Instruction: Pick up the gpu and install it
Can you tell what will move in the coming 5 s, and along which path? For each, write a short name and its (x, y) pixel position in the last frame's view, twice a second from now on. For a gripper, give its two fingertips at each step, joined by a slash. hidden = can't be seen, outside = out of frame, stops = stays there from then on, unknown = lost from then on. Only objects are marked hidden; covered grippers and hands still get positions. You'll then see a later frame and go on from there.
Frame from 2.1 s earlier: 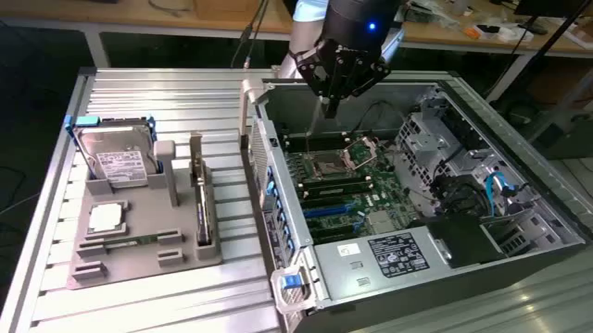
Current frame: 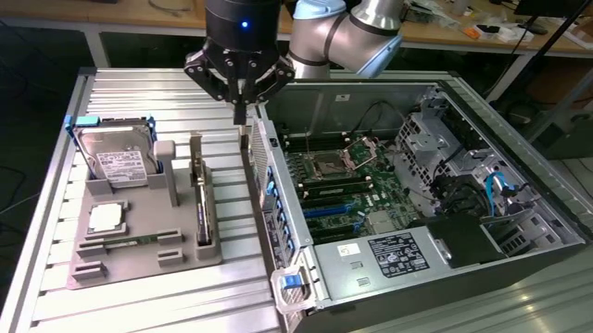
gripper: (245, 118)/(244, 118) (230, 120)/(229, 120) (213, 122)/(213, 122) (196, 124)/(195, 124) (182, 126)/(181, 126) (182, 126)/(181, 126) (181, 126)/(181, 126) (184, 126)/(179, 126) (195, 126)/(167, 126) (199, 131)/(163, 131) (199, 139)/(164, 139)

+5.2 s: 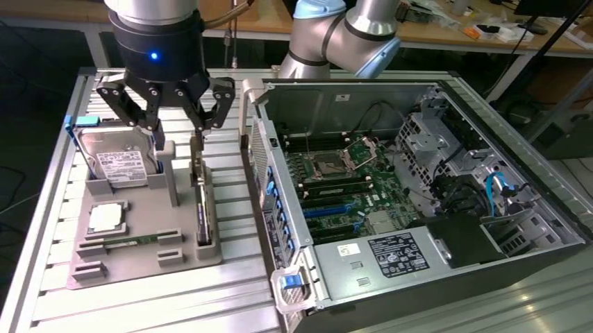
gripper: (200, 145)/(165, 145) (201, 153)/(166, 153) (202, 160)/(168, 161) (207, 168)/(174, 168) (215, 173)/(182, 173) (216, 177)/(184, 178) (216, 181)/(184, 183) (216, 185)/(185, 188) (217, 190)/(186, 193) (217, 195)/(187, 197) (218, 197)/(189, 199)

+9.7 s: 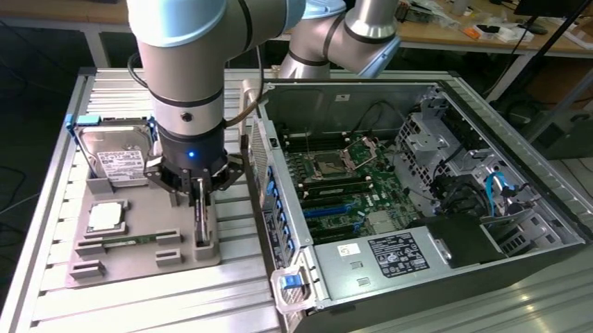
graphics card: (199, 196) (199, 191) (198, 189) (198, 188) (198, 188) (198, 188) (198, 186) (198, 184) (198, 182) (197, 180) (198, 176)
gripper: (208, 198)/(197, 199) (208, 194)/(196, 194) (207, 188)/(195, 189) (207, 188)/(195, 189) (207, 188)/(195, 189) (207, 188)/(195, 189) (207, 186)/(195, 187) (207, 184)/(195, 185) (206, 182)/(194, 183) (206, 180)/(194, 181) (206, 175)/(193, 176)

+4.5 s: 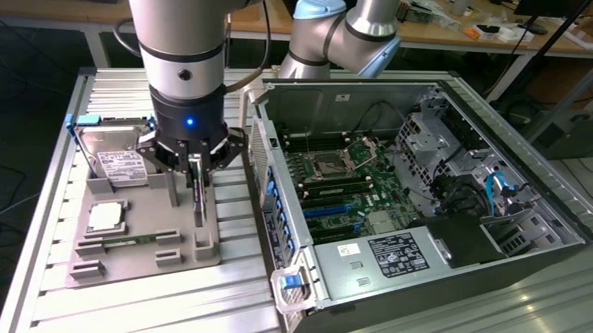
graphics card: (197, 180) (198, 176) (198, 171) (198, 166) (198, 158) (197, 147) (196, 136) (195, 128) (194, 118) (194, 105) (199, 102)
gripper: (206, 180)/(194, 181) (206, 175)/(193, 176) (205, 168)/(192, 170) (205, 163)/(193, 165) (205, 155)/(191, 157) (203, 144)/(190, 146) (202, 132)/(188, 133) (201, 121)/(187, 122) (201, 112)/(185, 113) (200, 100)/(184, 102) (203, 96)/(187, 97)

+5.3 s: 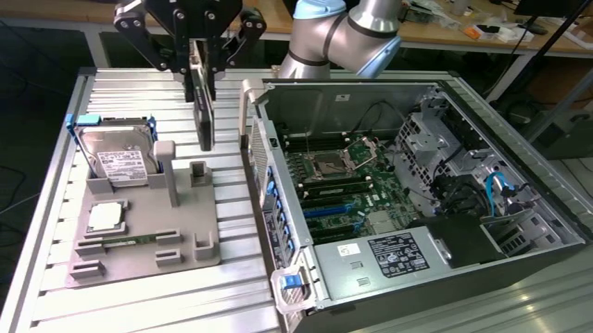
graphics card: (203, 100) (209, 99) (216, 99) (222, 99) (233, 99) (245, 99) (259, 100) (276, 101) (295, 103) (314, 105) (333, 106)
gripper: (209, 96)/(193, 97) (218, 96)/(202, 97) (219, 96)/(204, 96) (227, 96)/(211, 96) (239, 96)/(224, 96) (248, 96)/(233, 96) (263, 97)/(248, 97) (278, 98)/(264, 98) (298, 98)/(285, 98) (314, 98)/(301, 98) (332, 97)/(320, 97)

